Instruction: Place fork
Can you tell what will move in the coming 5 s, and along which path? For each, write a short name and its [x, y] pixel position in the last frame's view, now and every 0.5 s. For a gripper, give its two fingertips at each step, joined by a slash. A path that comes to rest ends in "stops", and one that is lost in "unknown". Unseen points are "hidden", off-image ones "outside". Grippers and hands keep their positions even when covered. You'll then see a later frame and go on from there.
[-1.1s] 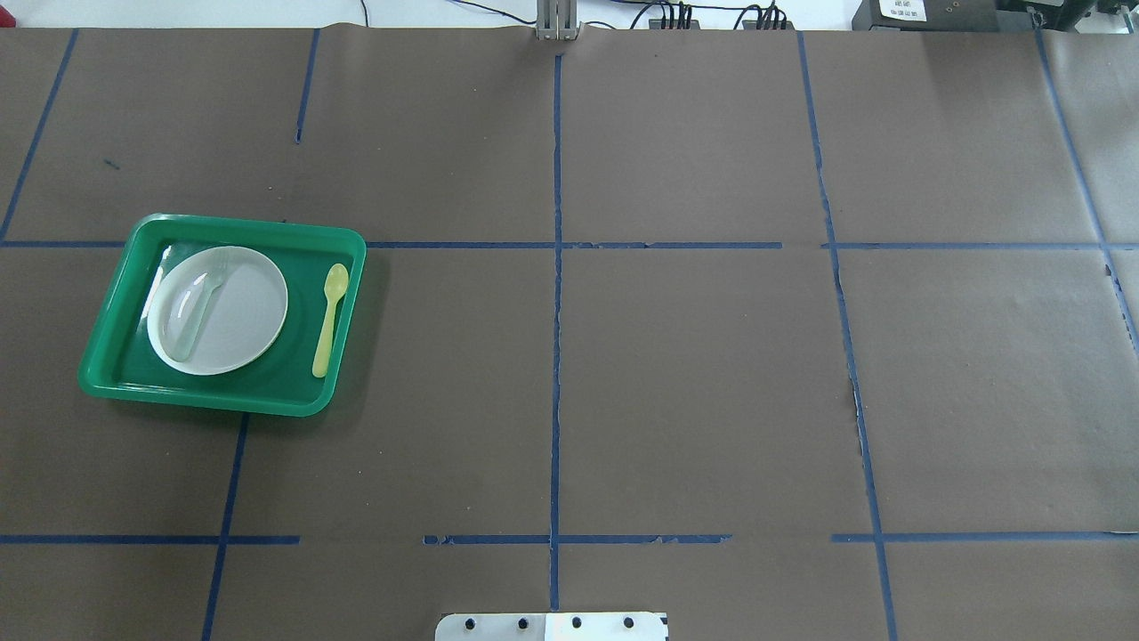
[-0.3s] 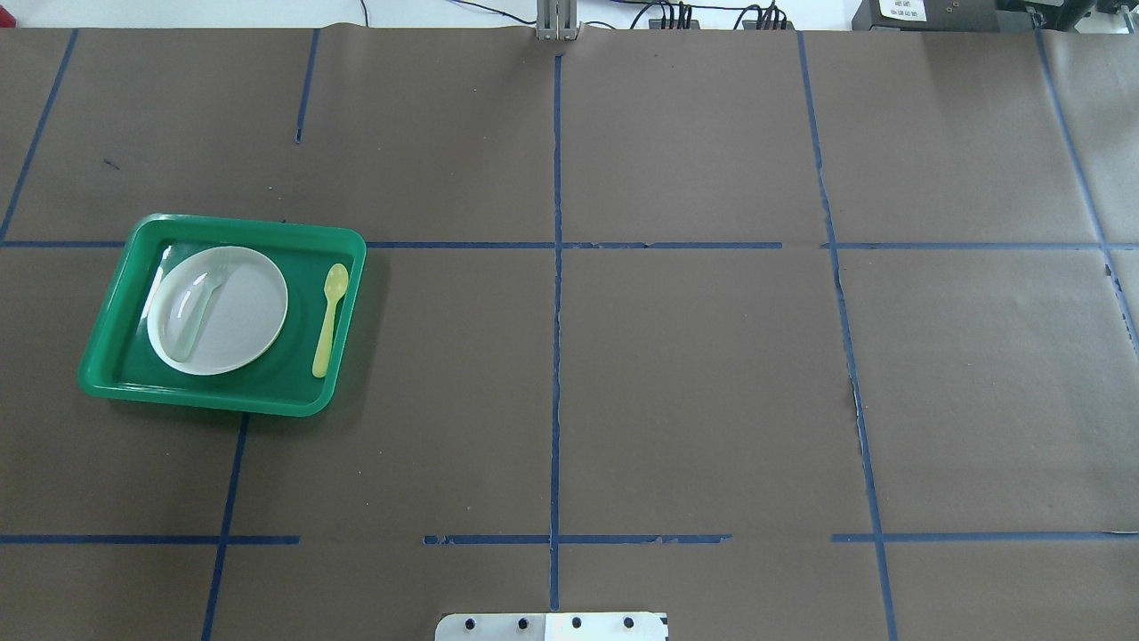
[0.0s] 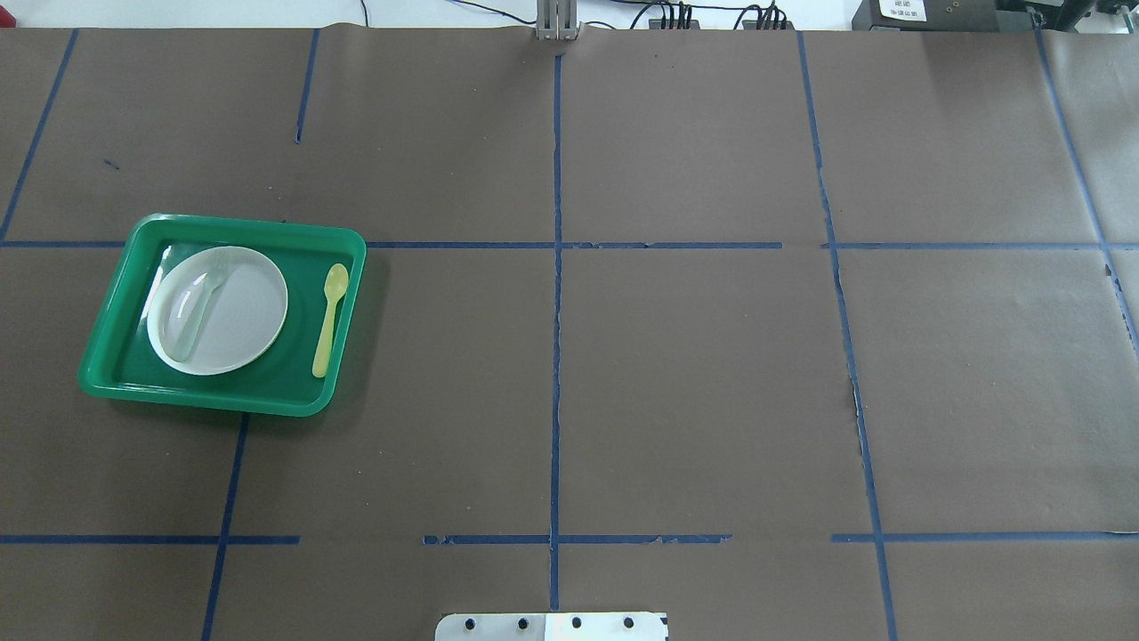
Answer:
robot's left gripper: outside outside outside/[44, 266] [98, 290]/[158, 309] [166, 291]/[222, 308] [176, 301]/[220, 315] [176, 303]/[218, 316] [179, 307]/[214, 318] [181, 308]/[212, 318] stops

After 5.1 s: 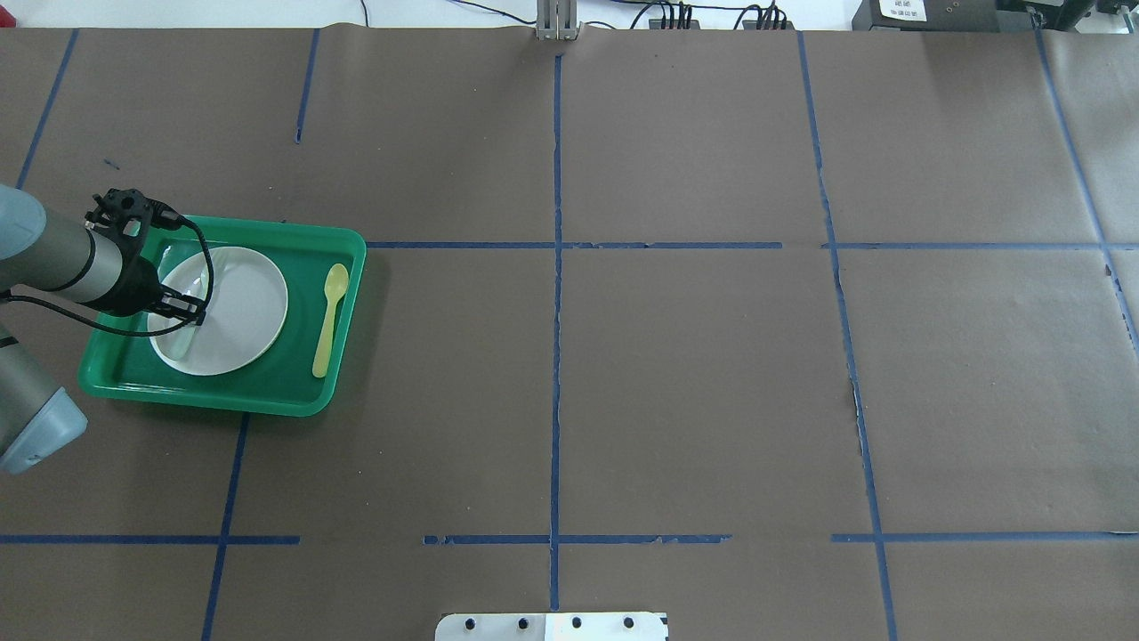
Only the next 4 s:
pale translucent plastic fork: [199, 310] [186, 316] [158, 312] [119, 290] [124, 293] [140, 300] stops
robot's left gripper: [191, 315]/[201, 318] [196, 327]/[201, 329] [156, 325]/[162, 326] [117, 308]/[123, 308] [118, 308]/[126, 309] [104, 303]/[143, 308] [30, 278]/[93, 284] outside outside

